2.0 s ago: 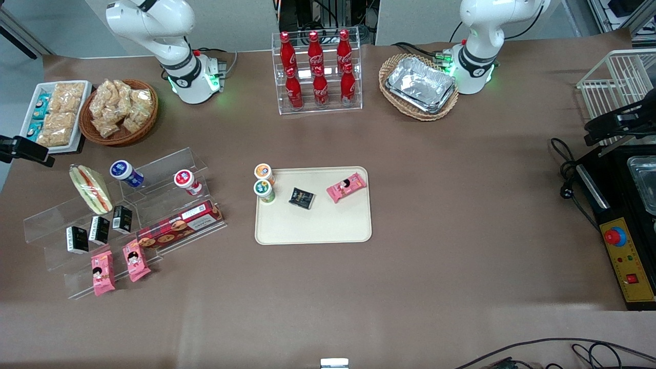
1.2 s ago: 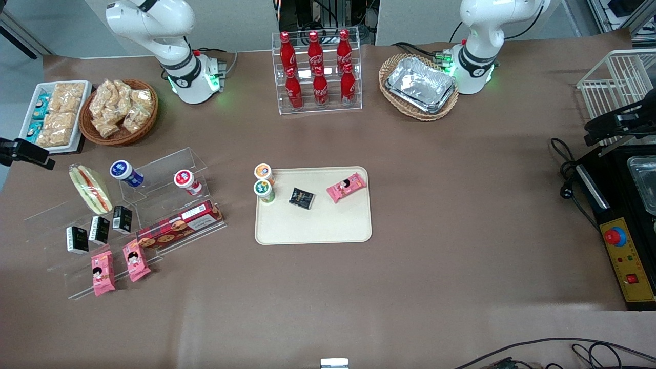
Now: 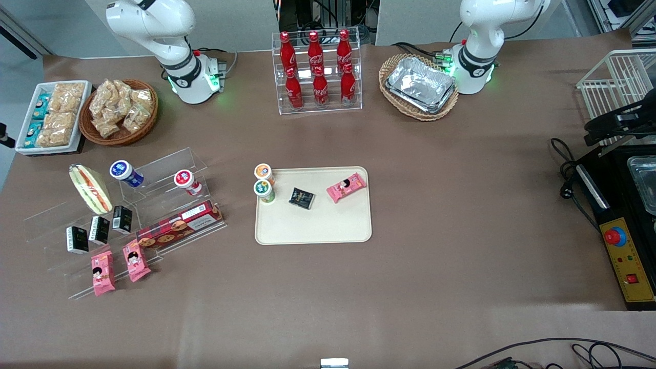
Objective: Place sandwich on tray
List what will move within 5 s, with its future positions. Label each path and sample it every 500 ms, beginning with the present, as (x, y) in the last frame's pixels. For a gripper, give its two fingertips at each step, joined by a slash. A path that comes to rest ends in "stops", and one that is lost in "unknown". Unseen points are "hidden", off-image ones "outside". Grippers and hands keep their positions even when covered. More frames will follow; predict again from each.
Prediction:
wrapped sandwich: (91, 189) (91, 189) (91, 189) (91, 189) (91, 189) (91, 189) (76, 185) (56, 181) (68, 179) (111, 179) (194, 185)
gripper: outside/(16, 145) (3, 163)/(38, 149) (35, 164)/(68, 150) (54, 172)/(85, 159) (63, 177)/(93, 163) (66, 182)/(96, 169) (78, 183)/(95, 175) (67, 179)/(78, 174) (29, 161)/(37, 160) (105, 162)/(111, 165) (191, 175)/(194, 181)

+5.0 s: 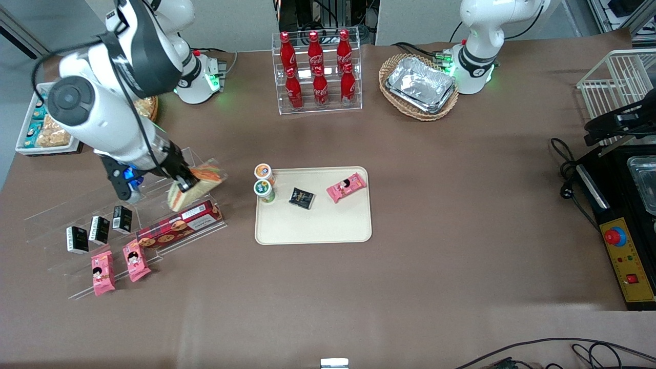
wrapped sandwich: (197, 186) (235, 199) (271, 214) (297, 223) (307, 221) stops
gripper: (192, 176)/(196, 181) (235, 192)/(236, 199) (273, 213)/(273, 219) (308, 217)/(308, 223) (315, 214)/(315, 219) (317, 215)/(317, 220) (314, 209)/(316, 228) (301, 212)/(301, 240) (251, 208)/(256, 239) (182, 197)/(198, 226) (119, 187)/(144, 207)

